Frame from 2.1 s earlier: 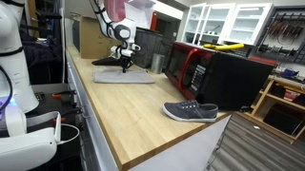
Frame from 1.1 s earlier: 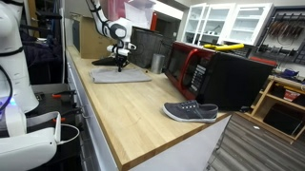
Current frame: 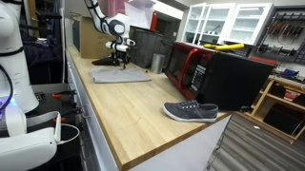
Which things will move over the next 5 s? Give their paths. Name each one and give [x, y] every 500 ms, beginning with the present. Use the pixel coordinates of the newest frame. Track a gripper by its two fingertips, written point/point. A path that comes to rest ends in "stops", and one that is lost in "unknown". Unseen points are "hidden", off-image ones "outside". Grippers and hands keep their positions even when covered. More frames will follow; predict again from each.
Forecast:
gripper: [124, 68]/[116, 66] [126, 66]/[117, 63] [130, 64]/[123, 60] [138, 65]/[131, 61] stops

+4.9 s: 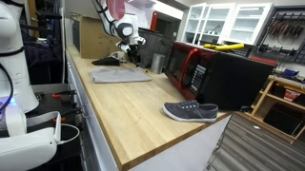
gripper: [138, 66]/[132, 62] [138, 66]/[132, 62] [138, 66]/[132, 62] [138, 67]/[132, 63] [143, 69]/[138, 64] [141, 71]/[139, 67] [142, 69]/[141, 68] [139, 70]/[139, 69] [138, 71]/[138, 70] [139, 70]/[139, 69] [142, 68]/[142, 67]

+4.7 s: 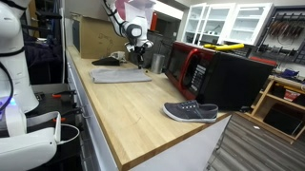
grey towel: [120, 75] [120, 75] [120, 75] [120, 76] [121, 77] [122, 77] [126, 80] stops
gripper: [140, 68]/[140, 68] [142, 68]/[142, 68] [145, 70]/[145, 70] [150, 72]/[149, 72] [155, 74]/[154, 74] [159, 75]/[159, 75] [168, 73]/[162, 74] [162, 67]/[153, 67] [142, 69]/[136, 65] [133, 68]/[126, 64] [121, 68]/[115, 64]

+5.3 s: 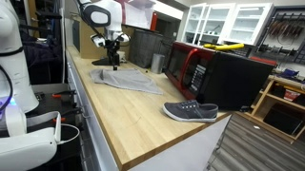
gripper: [115, 70]/[111, 64] [110, 71]/[108, 64] [107, 73]/[102, 66] [109, 76]/[100, 71] [118, 76]/[107, 73] [114, 79]/[107, 77] [112, 79]/[111, 78] [106, 82]/[106, 82] [101, 83]/[101, 83] [110, 80]/[102, 82] [119, 73]/[106, 74]

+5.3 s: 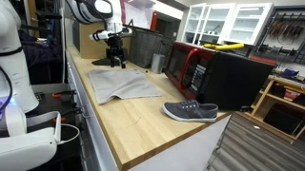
gripper: [124, 68]/[114, 67] [117, 69]/[112, 67] [112, 72]/[112, 72] [108, 72]/[108, 72] [108, 70]/[108, 70] [110, 70]/[107, 68] [121, 65]/[113, 63] [128, 61]/[120, 58] [129, 55]/[123, 52] [129, 48]/[124, 44] [129, 45]/[125, 41]

